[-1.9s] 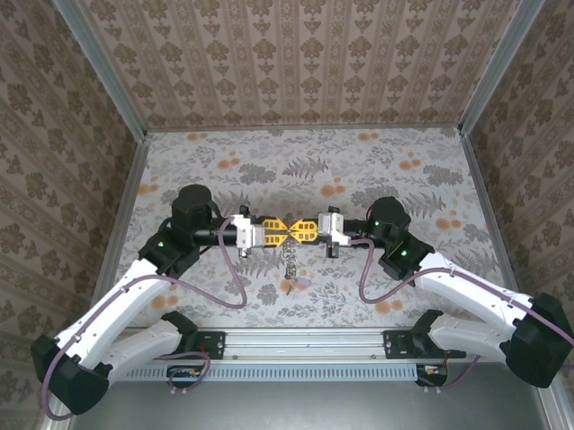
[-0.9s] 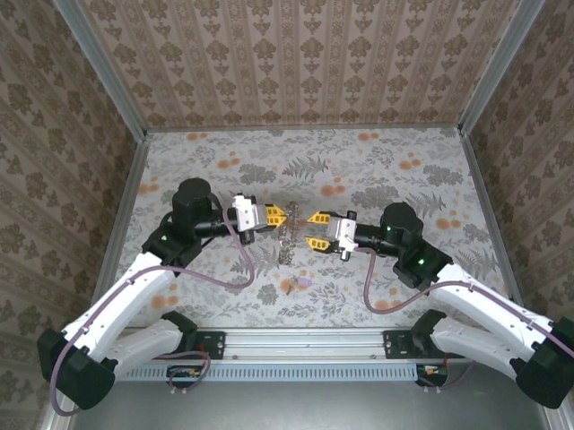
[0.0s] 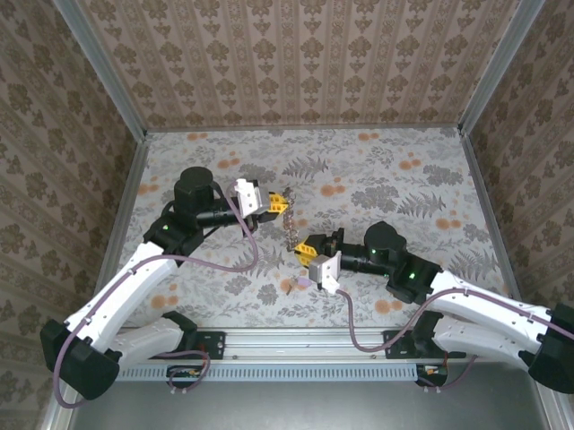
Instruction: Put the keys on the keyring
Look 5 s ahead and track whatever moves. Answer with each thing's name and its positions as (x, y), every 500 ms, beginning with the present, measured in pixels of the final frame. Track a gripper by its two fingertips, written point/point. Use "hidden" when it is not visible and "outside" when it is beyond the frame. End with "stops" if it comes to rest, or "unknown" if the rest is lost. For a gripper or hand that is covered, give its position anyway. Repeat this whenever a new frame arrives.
robot's right gripper: (295, 253)/(295, 247) (294, 239)/(296, 231) (296, 234)/(298, 227) (293, 230)/(296, 224) (292, 234)/(294, 227) (289, 239)/(290, 233) (290, 235)/(290, 231) (290, 235)/(291, 230) (279, 239)/(279, 235) (280, 236)/(280, 232) (283, 232)/(283, 228)

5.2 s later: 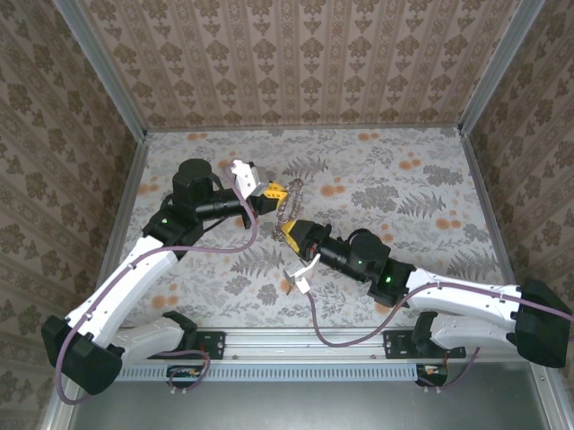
robot's right gripper: (283, 230)/(283, 226) (281, 230)/(281, 225) (281, 227)/(280, 223) (281, 223)/(281, 219) (287, 224)/(288, 220) (289, 227)/(289, 226) (295, 224)/(295, 223) (301, 226)/(303, 220) (301, 228)/(303, 221) (297, 233)/(298, 227) (293, 234)/(294, 229)

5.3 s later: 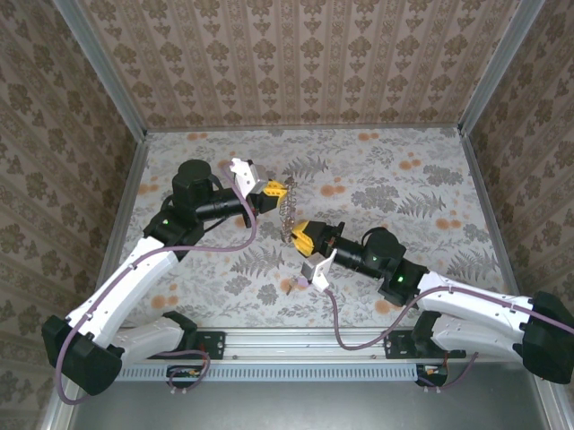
robot's left gripper: (286, 191)/(286, 191) (286, 191)/(286, 191) (285, 190)/(285, 190) (284, 186)/(284, 186) (284, 186)/(284, 186) (284, 184)/(284, 184) (283, 183)/(283, 183) stops
robot's right gripper: (292, 235)/(293, 230) (289, 236)/(290, 230) (289, 228)/(290, 223) (288, 228)/(289, 222) (286, 224)/(288, 220) (287, 222)/(289, 217) (288, 219)/(289, 215) (289, 217)/(290, 214) (291, 215)/(292, 212) (293, 214)/(294, 213) (303, 207)/(303, 206)

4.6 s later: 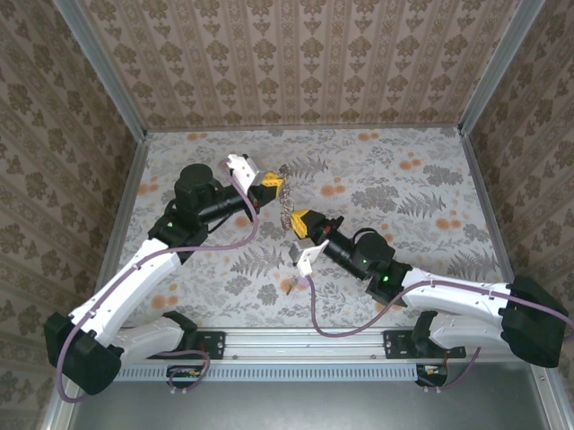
large metal keyring with small rings: (286, 199) (301, 215) (307, 212) (305, 213) (304, 219) (303, 220) (301, 220) (303, 221) (300, 222) (300, 235) (300, 231)
robot's left gripper: (282, 181)/(282, 181) (282, 184)/(285, 189) (285, 197)/(289, 211) (297, 202)/(298, 215) (300, 201)/(300, 211) (297, 199)/(297, 210) (294, 193)/(296, 204) (301, 204)/(301, 204) (300, 207)/(300, 207) (299, 212)/(299, 212) (287, 206)/(287, 215)
robot's right gripper: (294, 213)/(294, 213) (308, 202)/(309, 201) (318, 198)/(319, 197) (309, 202)/(309, 201) (305, 200)/(305, 200) (305, 200)/(305, 199) (305, 204)/(305, 203) (304, 204)/(304, 203) (304, 214)/(305, 206) (302, 212)/(302, 211) (306, 214)/(307, 213)

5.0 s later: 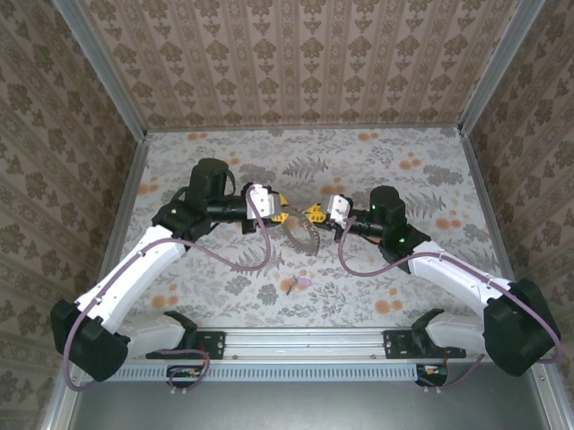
large metal keyring with small rings: (300, 231) (295, 234) (298, 218) (304, 236) (310, 242) (317, 244) (313, 245) (301, 245) stops
robot's left gripper: (287, 206)/(287, 215) (289, 209)/(289, 218) (289, 213)/(290, 223) (298, 213)/(299, 221) (300, 220)/(300, 232) (303, 228)/(302, 236) (301, 224)/(299, 236) (294, 220)/(293, 234) (297, 225)/(296, 234) (298, 226)/(298, 231) (299, 229)/(299, 229)
robot's right gripper: (306, 214)/(306, 213) (303, 216)/(303, 215) (307, 201)/(307, 200) (307, 219)/(307, 218) (311, 231)/(311, 230) (309, 237)/(309, 237) (306, 235)/(306, 234) (305, 232)/(305, 232) (303, 228)/(303, 227) (303, 229)/(303, 228) (306, 233)/(307, 226)

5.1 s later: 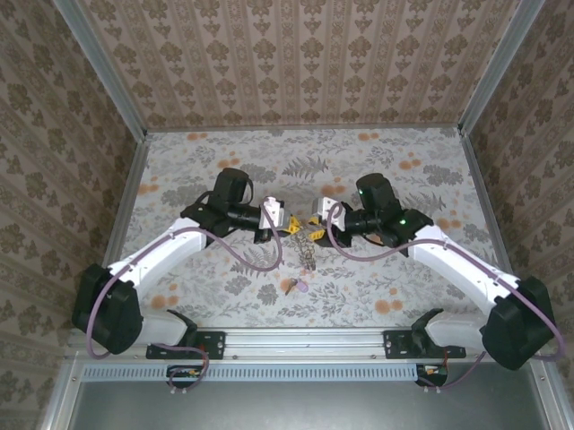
large metal keyring with small rings: (303, 244) (303, 245) (301, 242) (300, 246) (300, 247) (300, 247) (297, 244) (292, 241) stops
robot's left gripper: (299, 228)/(299, 229) (300, 229)/(300, 230) (300, 229)/(300, 230) (298, 232)/(298, 232) (297, 230)/(297, 230) (298, 230)/(298, 231) (298, 230)/(298, 230) (296, 226)/(296, 227) (289, 217)/(288, 225) (289, 221)/(289, 221) (289, 224)/(289, 224)
robot's right gripper: (309, 236)/(310, 223) (308, 231)/(310, 219) (303, 231)/(305, 219) (307, 221)/(311, 211) (310, 237)/(311, 225) (304, 236)/(305, 227) (300, 235)/(301, 230) (298, 229)/(299, 228) (291, 222)/(292, 221) (291, 224)/(291, 223) (295, 235)/(296, 224)

